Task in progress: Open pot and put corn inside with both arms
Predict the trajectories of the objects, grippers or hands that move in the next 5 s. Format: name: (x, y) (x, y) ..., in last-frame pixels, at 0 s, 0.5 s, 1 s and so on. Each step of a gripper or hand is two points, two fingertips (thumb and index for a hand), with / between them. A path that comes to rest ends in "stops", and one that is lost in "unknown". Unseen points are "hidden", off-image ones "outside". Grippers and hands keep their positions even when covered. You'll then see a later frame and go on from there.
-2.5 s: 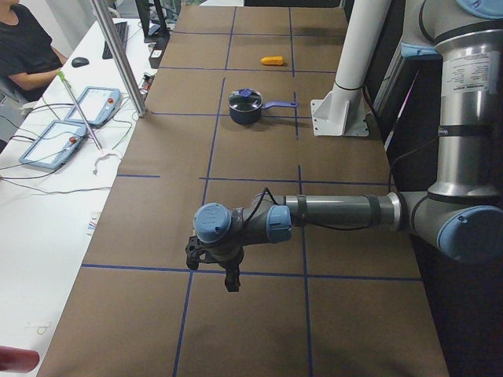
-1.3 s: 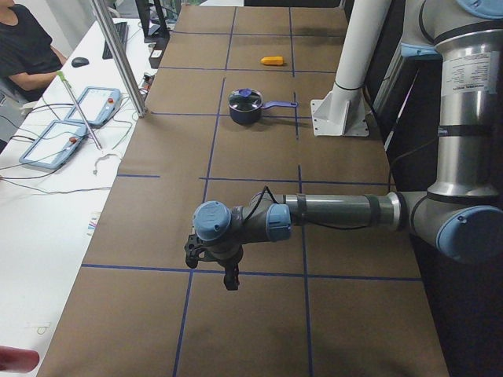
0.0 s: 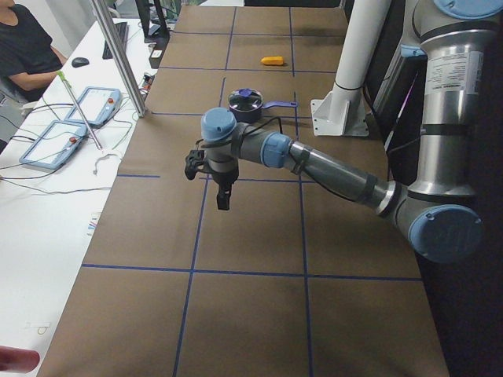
hand on the left: outside outside outside (54, 45)/(59, 48) (35, 33)/(41, 32) (17, 22)/(23, 15) (29, 30)/(36, 25) (64, 53)/(70, 53) (64, 53)/(70, 53) (64, 53)/(71, 53) outside
robot's left gripper: (226, 209)/(230, 185) (244, 134)/(246, 115) (248, 102)/(248, 87) (239, 89)/(239, 76) (244, 91)/(245, 79) (248, 96)/(248, 84) (247, 98)/(247, 87) stops

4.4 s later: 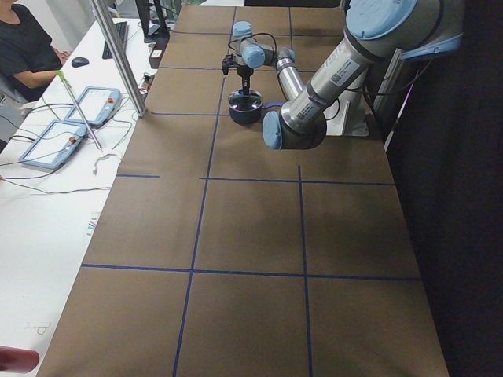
glass lid with blue knob: (245, 99) (245, 97) (245, 98) (244, 102) (244, 105) (246, 112) (249, 121) (251, 129) (250, 135) (250, 140) (249, 145)
robot's left gripper: (247, 100)/(247, 90) (247, 98)/(248, 90) (248, 95)/(248, 87) (246, 94)/(246, 86) (246, 103)/(246, 95) (250, 115)/(249, 106) (251, 120)/(251, 112) (253, 129)/(253, 120) (254, 137)/(253, 128) (252, 142)/(252, 134) (252, 144)/(252, 135)

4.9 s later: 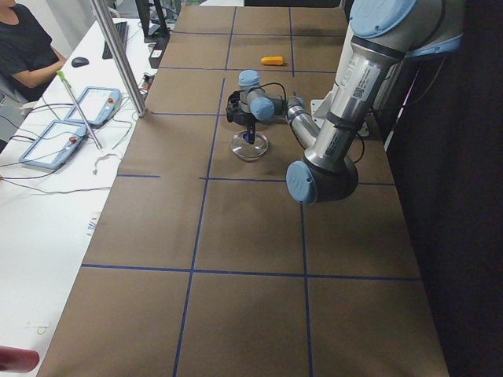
hand on the right: outside outside outside outside outside outside outside outside outside (153, 14)/(159, 11) (132, 8)/(138, 6)
robot's left gripper: (252, 144)/(252, 135) (252, 144)/(252, 136) (252, 145)/(252, 135) (252, 144)/(251, 131) (250, 135)/(248, 121) (241, 130)/(242, 116) (229, 134)/(231, 119) (219, 139)/(222, 123) (215, 140)/(219, 125) (212, 148)/(217, 131) (206, 160)/(213, 142)
robot's right gripper: (248, 0)/outside (248, 0)/outside (248, 0)/outside outside (247, 1)/outside (245, 13)/(247, 7) (246, 36)/(249, 30) (258, 55)/(260, 48) (268, 60)/(270, 51) (273, 62)/(275, 53) (274, 64)/(275, 56)

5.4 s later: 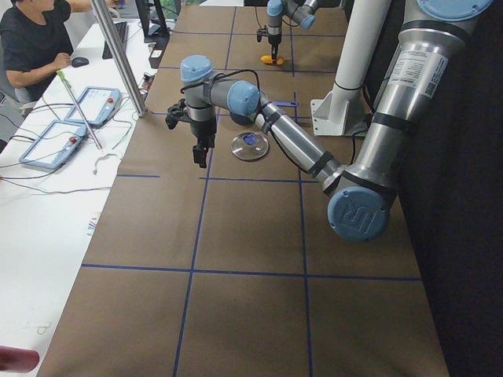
yellow corn cob: (272, 60) (264, 57) (256, 56) (252, 68) (248, 81) (247, 91) (248, 100) (248, 107) (245, 111) stops
hand on the left: (66, 54)/(71, 58) (49, 43)/(59, 50) (32, 32)/(47, 42) (33, 35)/(48, 43) (34, 37)/(49, 44) (35, 38)/(51, 44) (37, 37)/(54, 43) (36, 38)/(54, 43) (32, 40)/(47, 45) (32, 42)/(47, 46) (35, 46)/(50, 48)
hand on the right: (115, 4)/(120, 2) (79, 16)/(84, 12) (46, 27)/(50, 21) (47, 29)/(53, 23) (49, 31)/(55, 24) (48, 34)/(56, 27) (46, 37)/(55, 32) (45, 39)/(54, 35) (46, 42)/(52, 38) (32, 34)/(39, 31) (16, 21)/(24, 20)
robot's left gripper: (203, 168)/(211, 149) (193, 183)/(203, 164) (182, 213)/(195, 191) (190, 234)/(202, 211) (199, 261)/(211, 235) (199, 271)/(211, 245) (199, 275)/(211, 248) (200, 276)/(211, 248) (200, 277)/(211, 249) (201, 280)/(212, 252) (208, 283)/(216, 254)
robot's right gripper: (274, 63)/(275, 59) (270, 57)/(271, 53) (258, 59)/(259, 56) (254, 65)/(255, 61) (249, 83)/(251, 78) (246, 97)/(248, 92) (246, 98)/(247, 94) (244, 99)/(248, 89) (236, 87)/(241, 77) (228, 54)/(230, 46) (225, 33)/(226, 24)

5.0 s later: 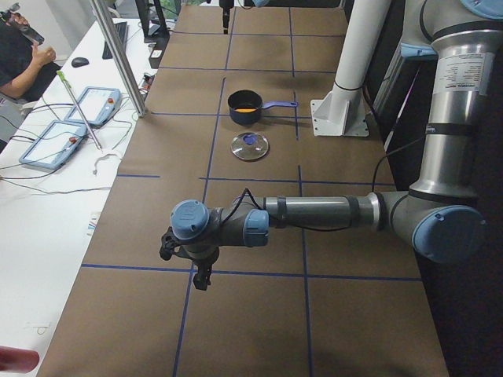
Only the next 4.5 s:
hand on the right: (16, 20)/(24, 20) (16, 15)/(18, 13) (16, 10)/(12, 7) (16, 8)/(9, 3) (20, 14)/(14, 7) (29, 23)/(27, 16) (44, 32)/(49, 27) (54, 38)/(63, 34) stops
robot's right gripper: (226, 33)/(226, 24) (233, 15)/(232, 8) (247, 3)/outside outside stops

